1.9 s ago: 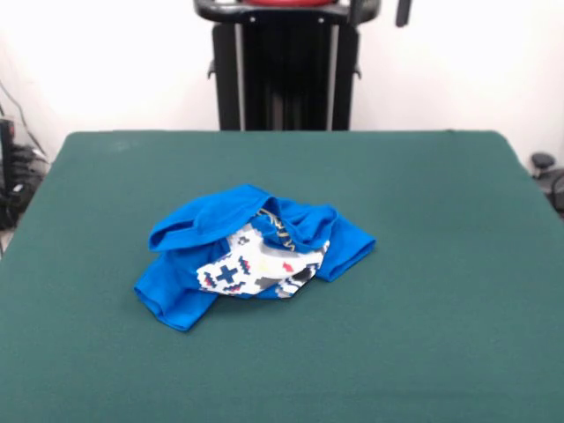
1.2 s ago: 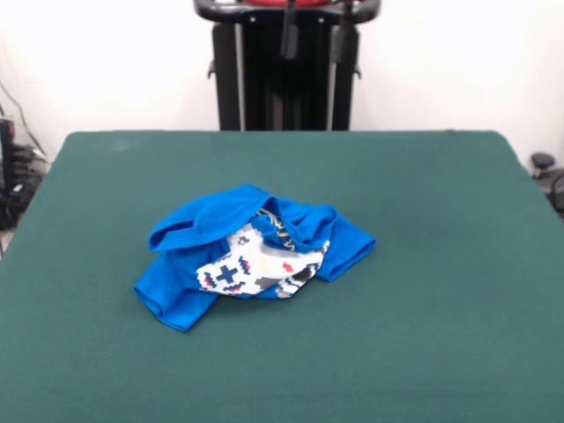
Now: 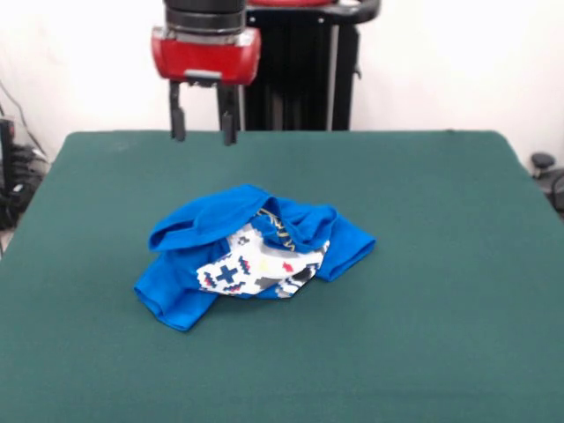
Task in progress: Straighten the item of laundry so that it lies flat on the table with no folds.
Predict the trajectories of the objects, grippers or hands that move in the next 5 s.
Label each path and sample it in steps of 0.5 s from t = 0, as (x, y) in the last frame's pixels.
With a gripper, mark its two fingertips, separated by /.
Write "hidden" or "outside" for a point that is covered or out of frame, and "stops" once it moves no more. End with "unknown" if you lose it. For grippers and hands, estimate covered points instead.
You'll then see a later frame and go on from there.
gripper: (227, 144)/(190, 141) (192, 169)/(156, 167) (183, 201)/(145, 200) (188, 211)/(149, 211) (176, 209)/(137, 209) (178, 216)/(141, 216) (180, 220)/(143, 221) (183, 224)/(147, 225) (176, 222)/(140, 223) (170, 222)/(135, 223) (168, 226)/(131, 228)

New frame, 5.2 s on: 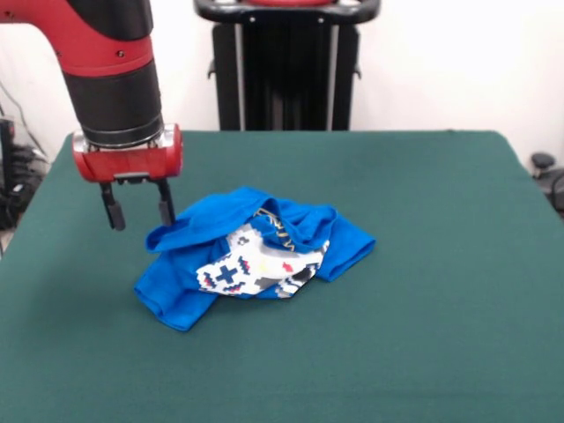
gripper: (167, 227)/(130, 229) (169, 228)/(133, 231) (183, 236)/(148, 240) (177, 239)/(141, 243) (171, 237)/(135, 241) (173, 241)/(139, 245) (185, 250)/(153, 254) (197, 254)/(165, 259) (188, 256)/(188, 256) (188, 255)/(188, 255) (153, 229)/(153, 229)

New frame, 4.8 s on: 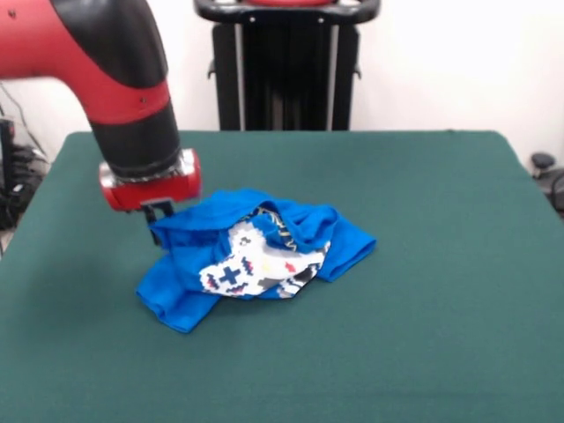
blue printed T-shirt: (247, 251) (232, 244) (228, 240) (233, 237) (235, 235) (214, 226) (199, 221) (192, 219) (197, 221) (196, 218) (190, 214)
gripper: (178, 248)/(178, 248) (122, 199)/(122, 199) (125, 170)/(125, 170) (163, 149)/(163, 149) (180, 142)/(180, 142) (133, 130)/(133, 130) (89, 121)/(89, 121) (115, 135)/(115, 135) (159, 140)/(159, 140) (164, 132)/(164, 132) (137, 123)/(137, 123)

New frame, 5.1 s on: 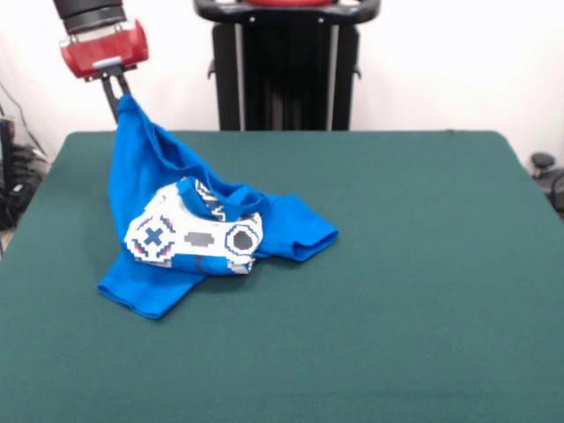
blue printed T-shirt: (189, 214) (189, 212) (187, 209) (183, 205) (180, 202) (178, 200) (179, 204) stops
gripper: (134, 123)/(134, 123) (136, 120)/(136, 120) (138, 117)/(138, 117) (132, 111)/(132, 111) (138, 110)/(138, 110) (137, 106)/(135, 107) (151, 98)/(126, 111) (141, 77)/(115, 91) (134, 40)/(104, 52) (180, 48)/(149, 60) (251, 81)/(223, 95)

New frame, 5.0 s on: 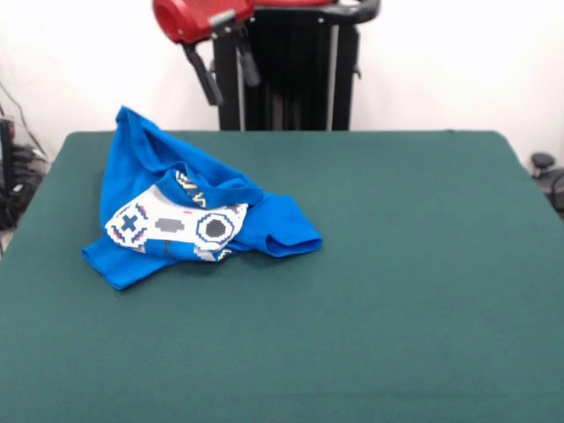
gripper: (259, 89)/(232, 103) (248, 113)/(219, 126) (226, 137)/(193, 150) (244, 169)/(211, 183) (263, 183)/(231, 198) (270, 186)/(239, 202) (260, 197)/(260, 197) (267, 199)/(267, 199) (282, 212)/(282, 212) (276, 221)/(276, 221) (257, 223)/(257, 223)

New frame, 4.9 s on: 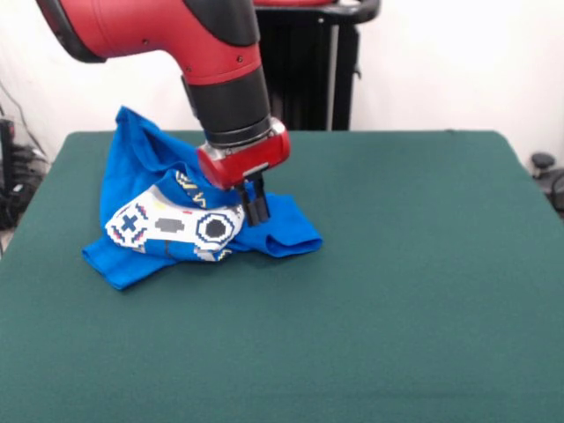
gripper: (266, 223)/(266, 223) (253, 225)/(253, 225) (255, 232)/(255, 232) (251, 235)/(251, 235) (249, 229)/(249, 229) (249, 221)/(249, 221) (256, 221)/(256, 221) (267, 222)/(267, 222) (296, 227)/(296, 227) (314, 237)/(314, 237) (309, 238)/(309, 238)

